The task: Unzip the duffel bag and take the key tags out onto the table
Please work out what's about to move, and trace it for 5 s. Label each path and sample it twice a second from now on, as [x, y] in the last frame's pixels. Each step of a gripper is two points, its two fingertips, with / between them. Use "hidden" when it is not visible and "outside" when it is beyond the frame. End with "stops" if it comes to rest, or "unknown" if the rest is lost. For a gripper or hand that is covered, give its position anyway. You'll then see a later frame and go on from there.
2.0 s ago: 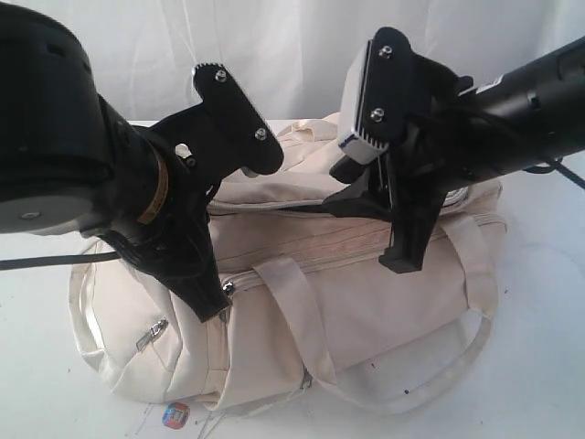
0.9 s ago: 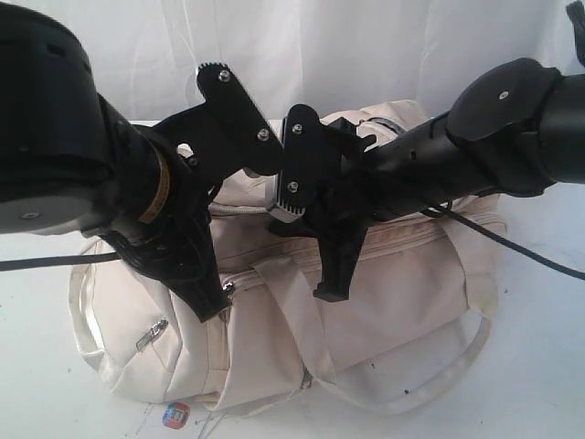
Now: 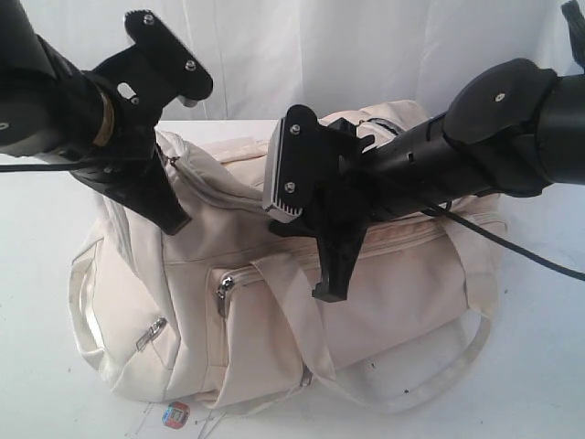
robot's left gripper: [143, 163]/[148, 167] [123, 128]/[130, 133] [109, 133]/[116, 137] [118, 111]/[124, 116] [111, 140]/[115, 144] [119, 134]/[123, 138] [113, 121]/[117, 126] [94, 107]/[98, 112] [95, 104]/[99, 108] [123, 129]/[127, 133] [120, 120]/[124, 124]
robot's right gripper: [276, 231]/[276, 229] [275, 227]/[276, 225] [274, 232]/[275, 230] [275, 235]/[275, 233] [264, 242]/[283, 202] [213, 201]/[248, 149] [174, 223]/[191, 200] [182, 213]/[182, 212] [173, 206]/[184, 190] [200, 211]/[225, 181] [198, 207]/[201, 204]

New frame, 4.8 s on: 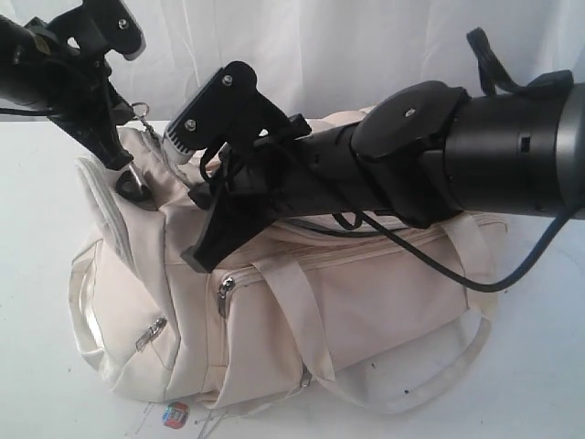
robot's left gripper: [125, 113]/[128, 117] [121, 120]/[125, 124] [105, 129]/[109, 132] [57, 96]/[109, 140] [33, 56]/[89, 100] [220, 129]/[237, 202] [321, 161]/[342, 231] [321, 180]/[334, 235] [318, 199]/[322, 218] [334, 155]/[336, 162] [331, 168]/[333, 175]
robot's right gripper: [195, 202]/[198, 198] [199, 208]/[202, 204] [198, 210]/[201, 206] [173, 214]/[215, 167] [246, 49]/[296, 17] [577, 38]/[578, 37] [548, 65]/[548, 64] [390, 90]/[390, 90] [490, 114]/[490, 114] stops

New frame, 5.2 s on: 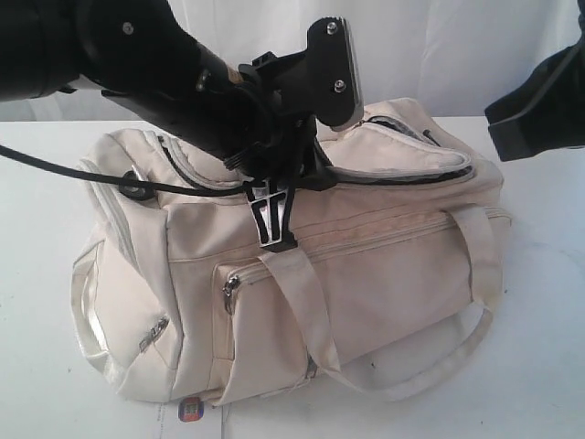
robot's left gripper: [328, 174]/[331, 183] [327, 164]/[334, 191] [325, 144]/[327, 153] [167, 30]/[176, 40] outside/[178, 22] outside outside outside outside [63, 200]/[67, 200] [63, 183]/[66, 183]
robot's right gripper: [492, 117]/[492, 117] [492, 117]/[492, 117] [492, 118]/[492, 118] [493, 125]/[493, 125] [493, 126]/[494, 126] [494, 130]/[494, 129] [493, 132]/[493, 132] [492, 132]/[492, 132] [491, 136]/[491, 136] [487, 108]/[487, 108] [381, 89]/[381, 89]

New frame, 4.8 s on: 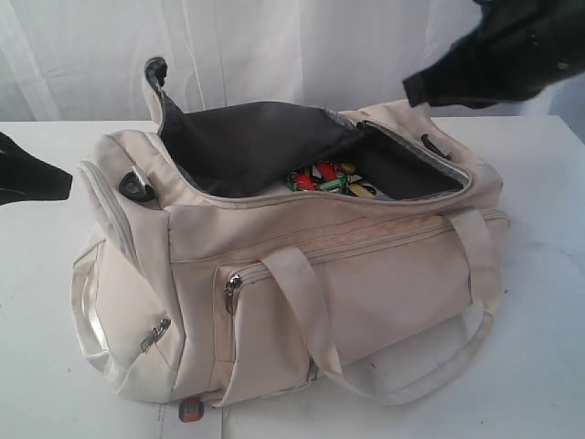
ring of colourful key tags: [331, 181] [331, 182] [332, 183] [332, 184] [331, 173] [347, 154] [370, 132] [409, 133] [480, 122] [482, 200] [484, 279]
robot's right gripper: [425, 93]/[425, 93] [338, 131]/[371, 123] [314, 175]/[357, 161] [324, 183]/[349, 176] [339, 137]/[342, 137] [347, 120]/[349, 119] [370, 54]/[372, 53] [402, 52]/[404, 52] [485, 27]/[488, 27] [534, 156]/[537, 155] [520, 208]/[522, 208]

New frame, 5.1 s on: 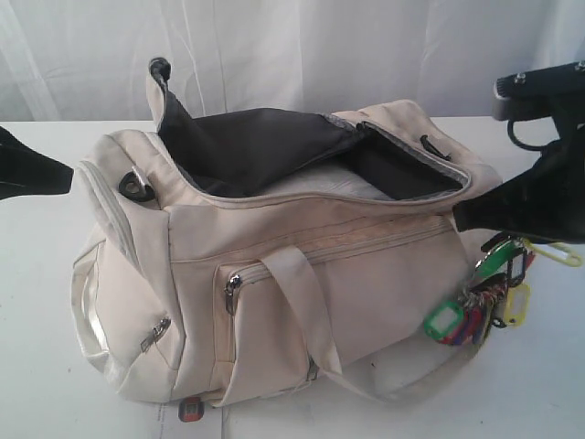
ring of colourful key tags: [484, 294] [480, 340] [478, 361] [480, 372] stops
robot's right gripper: [510, 221]/[513, 221] [487, 283]/[489, 283] [476, 308]/[497, 307] [504, 245]/[530, 244] [536, 218]/[536, 218] [536, 217]/[536, 217] [536, 217]/[536, 217] [536, 217]/[536, 217] outside outside outside

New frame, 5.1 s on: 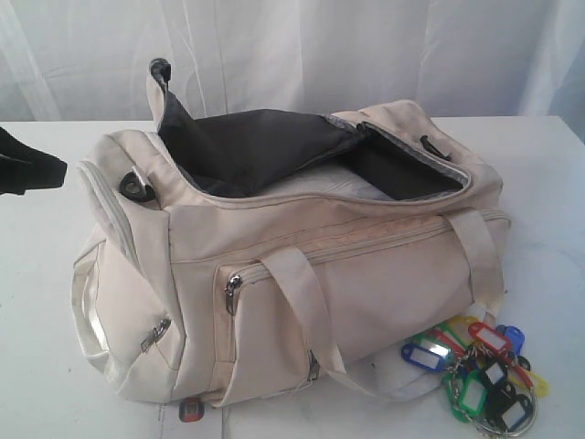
robot's left gripper: [58, 173]/[61, 173] [58, 173]/[61, 173] [58, 173]/[61, 173] [58, 173]/[61, 173] [58, 173]/[61, 173] [57, 174]/[60, 174] outside outside outside outside outside

